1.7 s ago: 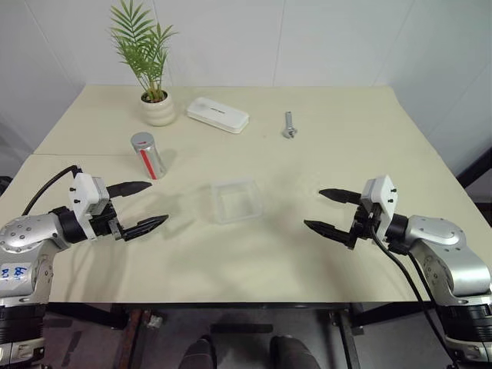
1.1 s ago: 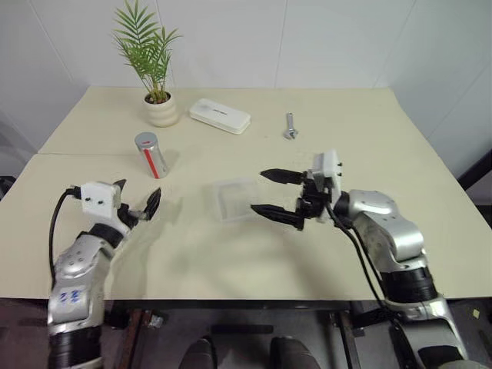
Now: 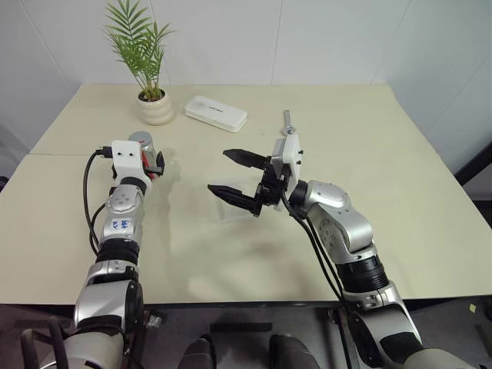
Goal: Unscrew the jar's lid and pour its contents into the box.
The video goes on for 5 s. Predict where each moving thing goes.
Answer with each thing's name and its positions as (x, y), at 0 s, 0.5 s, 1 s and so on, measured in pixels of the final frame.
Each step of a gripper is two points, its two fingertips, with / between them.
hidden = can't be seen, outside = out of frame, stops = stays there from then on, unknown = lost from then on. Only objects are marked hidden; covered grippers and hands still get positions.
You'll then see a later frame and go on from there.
silver jar with red stripe: (145, 157) (145, 150) (157, 154) (200, 192) (212, 199) (210, 197) (217, 202) (229, 211) (225, 208) (220, 205) (217, 204)
gray lid with red mark: (140, 139) (140, 132) (152, 136) (195, 170) (208, 179) (206, 177) (214, 182) (227, 190) (222, 187) (217, 185) (213, 184)
left gripper: (126, 151)/(161, 151) (128, 144)/(157, 144) (145, 147)/(166, 151) (198, 180)/(206, 195) (209, 189)/(216, 206) (209, 187)/(217, 202) (216, 189)/(224, 208) (228, 194)/(235, 219) (223, 192)/(231, 216) (218, 191)/(227, 213) (215, 191)/(224, 212)
right gripper: (223, 152)/(208, 186) (230, 155)/(214, 189) (233, 155)/(216, 190) (212, 153)/(194, 189) (200, 160)/(181, 191) (206, 162)/(190, 187) (206, 169)/(202, 193) (211, 176)/(220, 208) (204, 170)/(207, 203) (196, 163)/(195, 199) (210, 155)/(205, 191)

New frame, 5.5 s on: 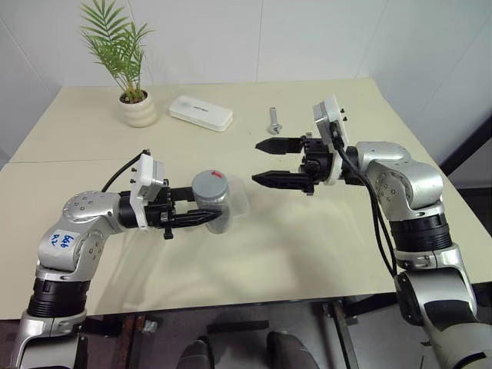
silver jar with red stripe: (214, 205) (214, 205) (214, 205) (213, 206) (211, 209) (212, 210) (212, 210) (210, 209) (206, 200) (202, 186) (188, 167)
gray lid with red mark: (210, 185) (210, 185) (210, 184) (209, 186) (208, 189) (208, 190) (208, 190) (218, 145) (256, 142) (307, 188) (316, 198)
left gripper: (213, 193)/(222, 213) (213, 193)/(222, 213) (213, 193)/(222, 213) (212, 194)/(221, 214) (211, 197)/(220, 217) (211, 198)/(221, 217) (211, 198)/(221, 218) (210, 198)/(219, 218) (205, 191)/(216, 209) (201, 179)/(212, 194) (186, 159)/(197, 173)
right gripper: (255, 146)/(251, 178) (215, 153)/(212, 191) (196, 159)/(191, 198) (210, 157)/(204, 194) (222, 156)/(216, 190) (211, 161)/(207, 196) (200, 168)/(196, 201) (210, 129)/(205, 151) (255, 126)/(244, 141) (314, 168)/(295, 183) (303, 168)/(288, 197)

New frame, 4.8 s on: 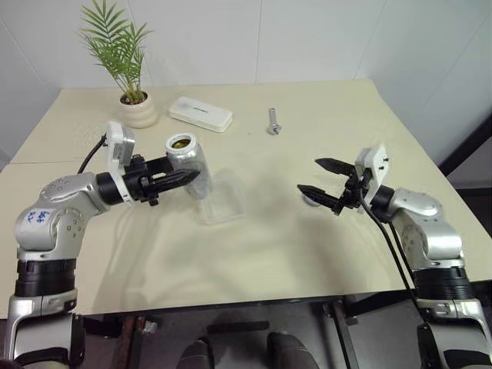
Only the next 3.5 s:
silver jar with red stripe: (190, 166) (184, 168) (187, 135) (213, 147) (180, 130) (147, 147) (114, 164) (94, 174)
left gripper: (188, 159)/(200, 172) (183, 160)/(192, 174) (184, 137)/(192, 124) (214, 148)/(223, 145) (177, 132)/(184, 118) (138, 155)/(154, 146) (99, 178)/(125, 173) (72, 200)/(107, 202)
right gripper: (315, 161)/(298, 186) (285, 180)/(274, 213) (288, 181)/(274, 209) (284, 178)/(269, 206) (284, 182)/(270, 211) (285, 177)/(272, 208) (287, 173)/(273, 204) (289, 172)/(276, 205)

